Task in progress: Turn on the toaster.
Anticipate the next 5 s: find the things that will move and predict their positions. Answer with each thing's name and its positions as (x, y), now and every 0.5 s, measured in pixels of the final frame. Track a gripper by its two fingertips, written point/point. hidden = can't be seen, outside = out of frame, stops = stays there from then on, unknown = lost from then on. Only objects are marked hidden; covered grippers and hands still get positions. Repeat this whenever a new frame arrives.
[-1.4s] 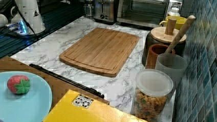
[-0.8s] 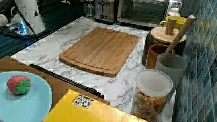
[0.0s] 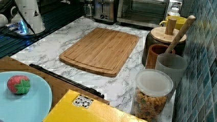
black toaster lever: (102, 3) (102, 3) (102, 3) (102, 3) (102, 3) (102, 3) (102, 3) (102, 5) (102, 7) (102, 9) (102, 10)
robot gripper: outside outside outside outside outside outside (100, 2)/(102, 2) (100, 4)/(102, 4) (100, 6)/(102, 6) (100, 8)/(102, 9) (100, 9)/(102, 9)

